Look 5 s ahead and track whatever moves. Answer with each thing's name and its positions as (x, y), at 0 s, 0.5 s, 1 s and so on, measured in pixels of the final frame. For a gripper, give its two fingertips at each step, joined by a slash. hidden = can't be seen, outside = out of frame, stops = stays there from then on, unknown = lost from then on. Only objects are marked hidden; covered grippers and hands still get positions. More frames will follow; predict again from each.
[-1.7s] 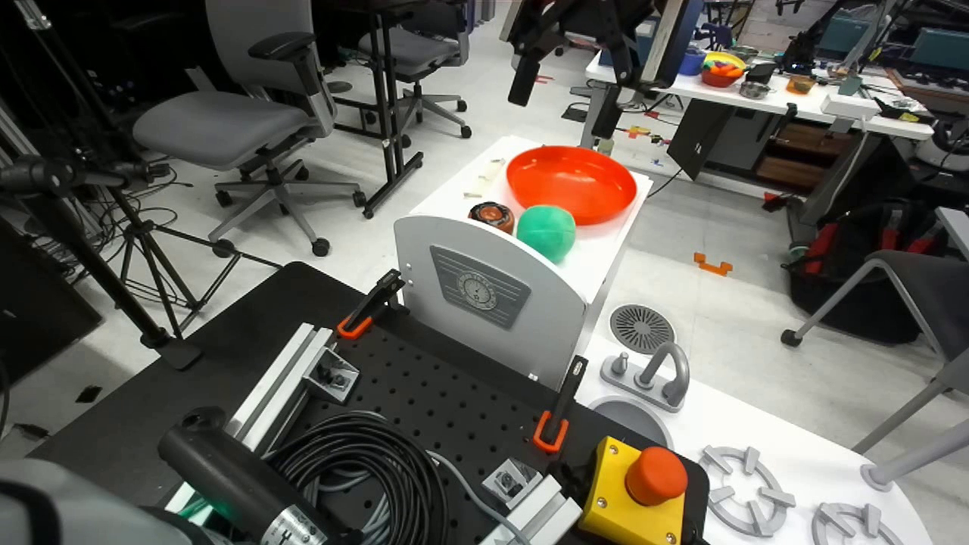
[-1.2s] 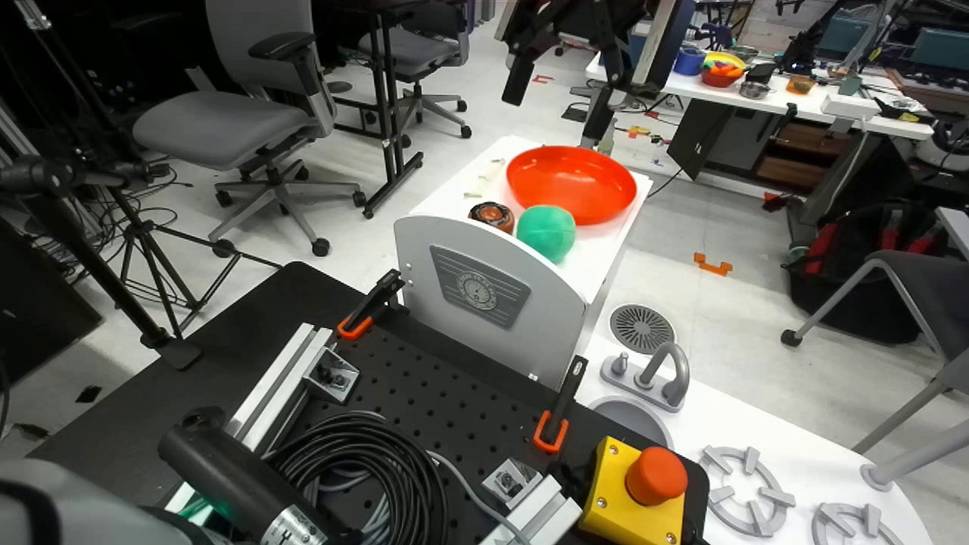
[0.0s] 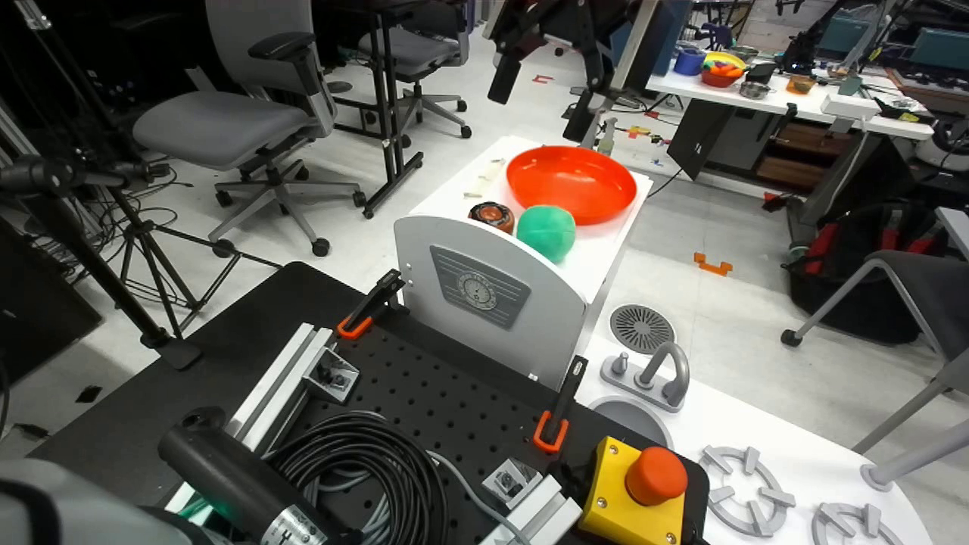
gripper: (568, 140)/(497, 105) (561, 138)/(492, 102) (557, 136)/(488, 102) (560, 133)/(482, 104) (576, 105)/(483, 90) (560, 81)/(495, 49) (564, 79)/(501, 46) (564, 90)/(501, 61) (547, 91)/(485, 68) (530, 89)/(469, 71) (527, 89)/(467, 71)

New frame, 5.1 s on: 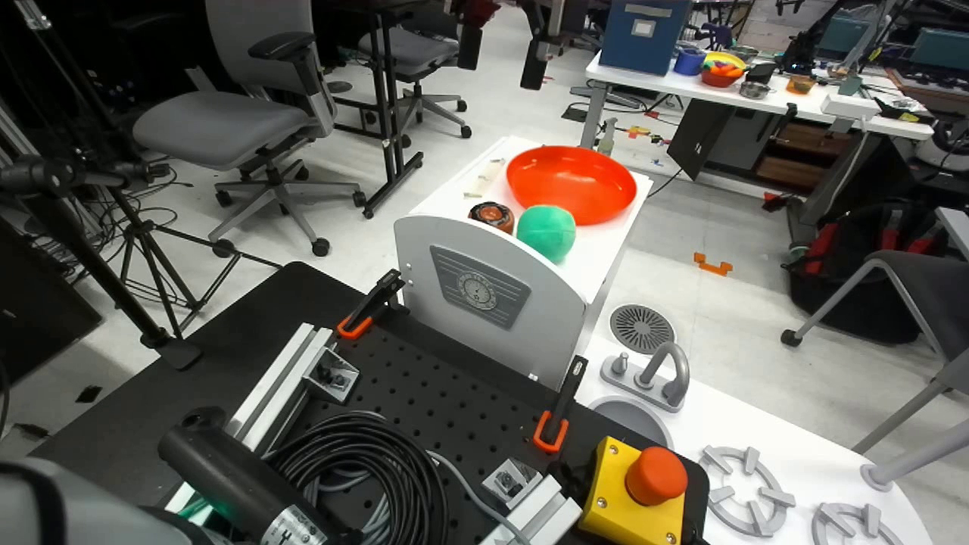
gripper: (527, 89)/(467, 72) (546, 99)/(485, 80) (577, 109)/(513, 88) (576, 109)/(514, 88) (571, 106)/(510, 86) (565, 103)/(505, 85) (617, 118)/(548, 100) (657, 130)/(581, 109) (662, 114)/(586, 96) (662, 104)/(588, 90) (660, 101)/(588, 89)

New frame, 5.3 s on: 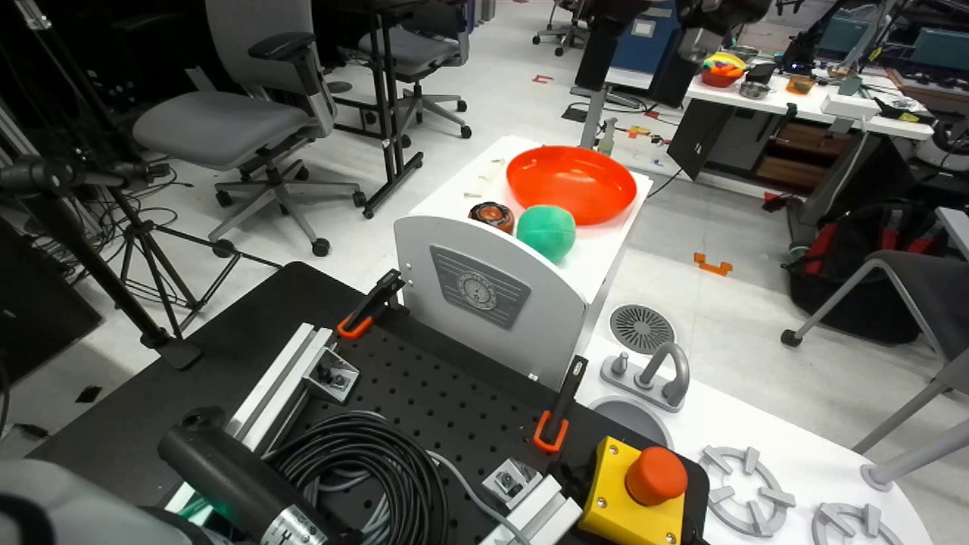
gripper: (659, 104)/(587, 91) (658, 102)/(586, 90) (656, 101)/(585, 89) (653, 99)/(580, 89) (658, 92)/(590, 75) (670, 66)/(614, 33) (665, 57)/(609, 20) (666, 56)/(608, 19) (672, 40)/(612, 3) (659, 68)/(599, 30) (651, 116)/(593, 74)

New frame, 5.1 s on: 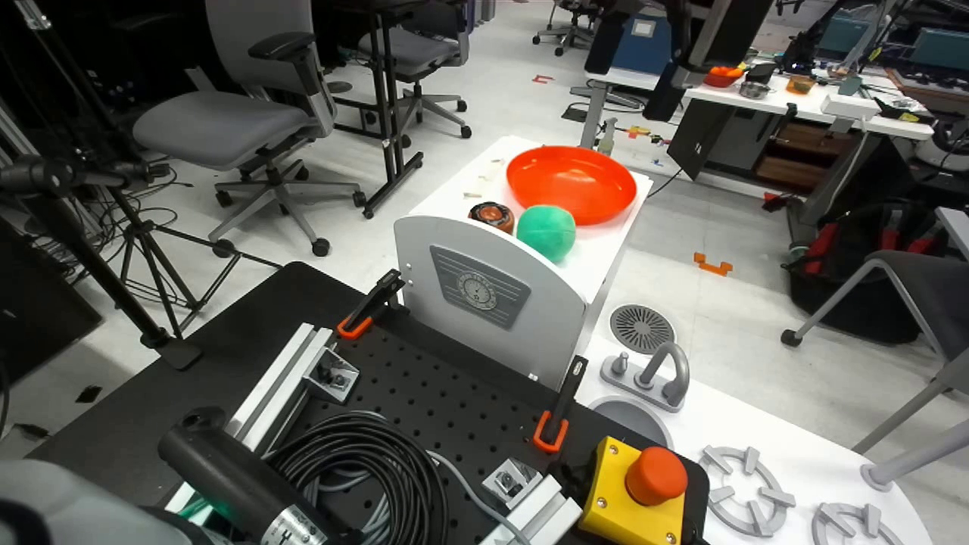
gripper: (652, 119)/(594, 77) (651, 128)/(593, 85) (636, 178)/(580, 132) (635, 191)/(578, 145) (649, 168)/(584, 124) (657, 153)/(587, 110) (664, 141)/(591, 98) (675, 130)/(598, 89) (689, 122)/(606, 85) stops

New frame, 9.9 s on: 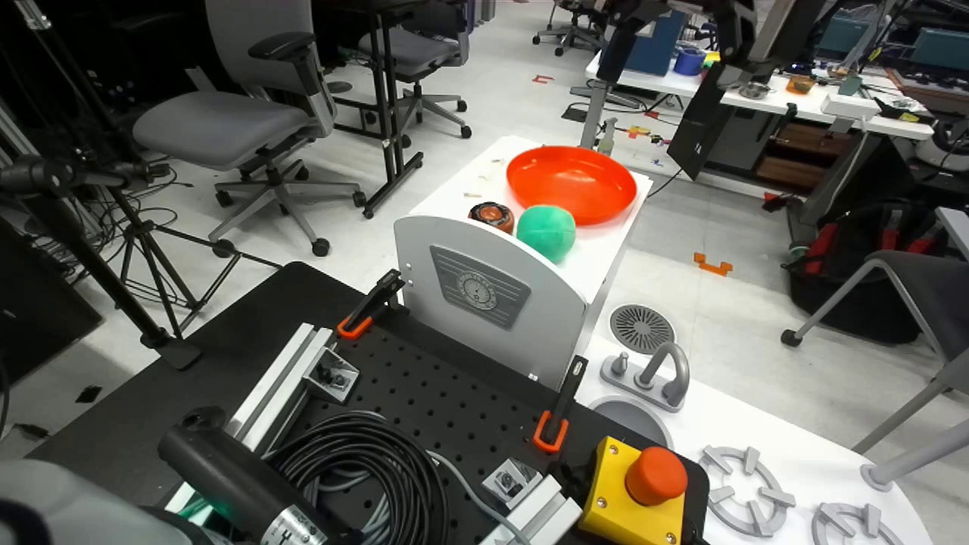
gripper: (689, 121)/(606, 85) (689, 121)/(606, 85) (689, 121)/(606, 85) (688, 124)/(605, 86) (687, 125)/(604, 88) (675, 143)/(594, 105) (651, 187)/(573, 146) (651, 187)/(573, 145) (650, 188)/(573, 147) (647, 194)/(571, 152) (643, 203)/(567, 160)

